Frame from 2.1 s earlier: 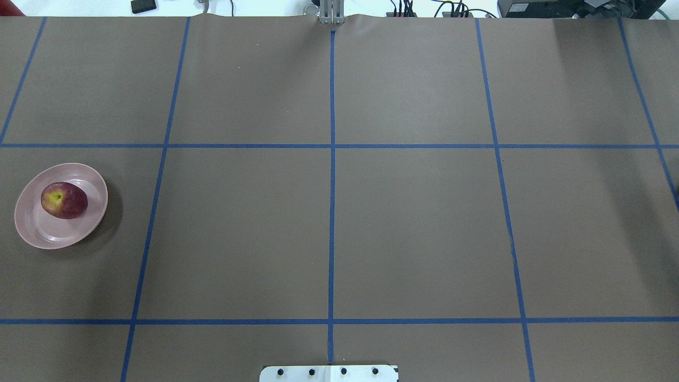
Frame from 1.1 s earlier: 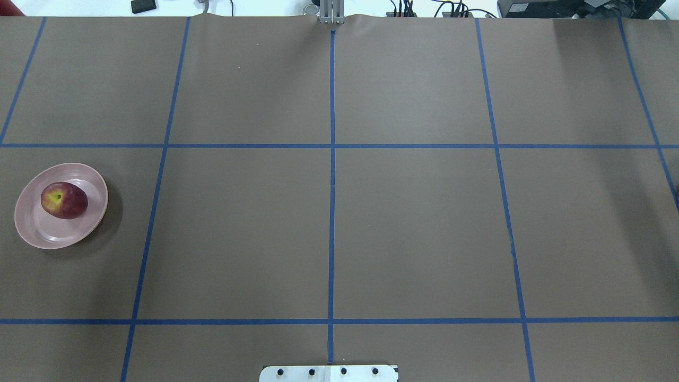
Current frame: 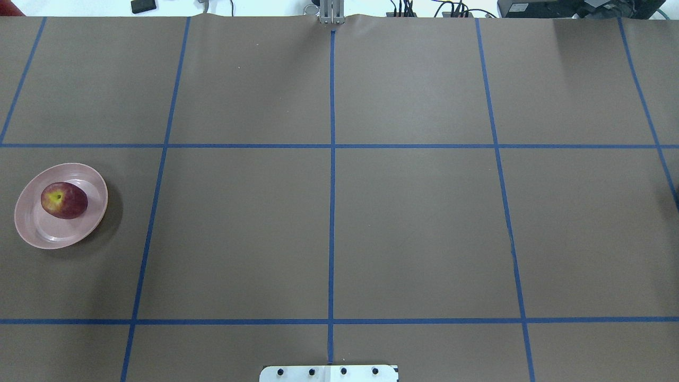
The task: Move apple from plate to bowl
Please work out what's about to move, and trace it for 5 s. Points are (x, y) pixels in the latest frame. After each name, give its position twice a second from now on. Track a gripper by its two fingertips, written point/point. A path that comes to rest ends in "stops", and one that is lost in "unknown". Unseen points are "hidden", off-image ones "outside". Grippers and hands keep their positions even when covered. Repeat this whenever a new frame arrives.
small pink bowl: hidden hidden hidden hidden hidden (659, 137) (556, 152) (449, 168) (343, 184) (330, 188) (328, 190)
robot's right gripper: outside outside outside outside outside outside (544, 126)/(545, 127) (413, 158)/(414, 159) (359, 194)/(361, 195) (350, 204)/(352, 204) (343, 182)/(361, 190)

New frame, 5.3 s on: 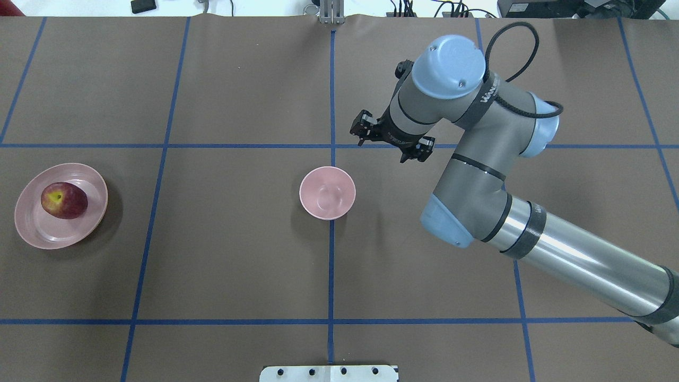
red apple: (64, 201) (64, 201) (64, 201) (64, 201) (64, 201) (64, 201) (64, 201) (64, 201) (64, 201) (64, 201) (100, 192)
robot's left gripper: outside outside outside outside (19, 169)/(61, 175) (34, 190)/(74, 200) (39, 190)/(77, 200) (47, 187)/(84, 196) (48, 192)/(85, 201) (52, 196)/(86, 205) (65, 190)/(96, 198)
robot's right gripper: (365, 143)/(401, 157) (473, 102)/(514, 103) (597, 95)/(637, 89) (677, 127)/outside outside stops

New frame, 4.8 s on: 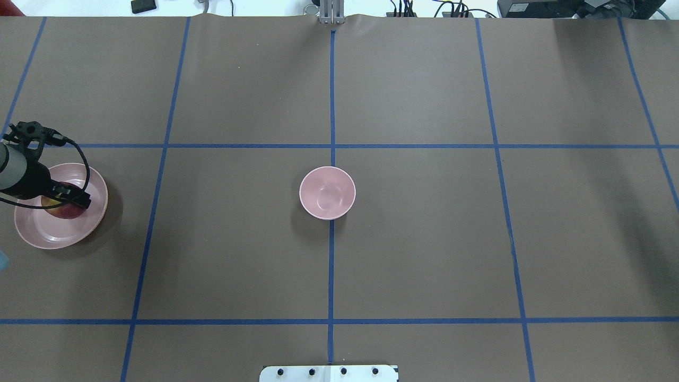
red apple: (64, 201) (137, 183) (212, 166) (304, 184) (325, 191) stops
robot's left gripper: (56, 196)/(88, 204) (89, 169)/(124, 176) (198, 164)/(236, 164) (290, 184)/(326, 180) (311, 192)/(344, 188) (311, 193)/(345, 189) (311, 189)/(350, 185) (285, 180)/(327, 179) (171, 146)/(213, 154) (18, 108)/(59, 123) outside

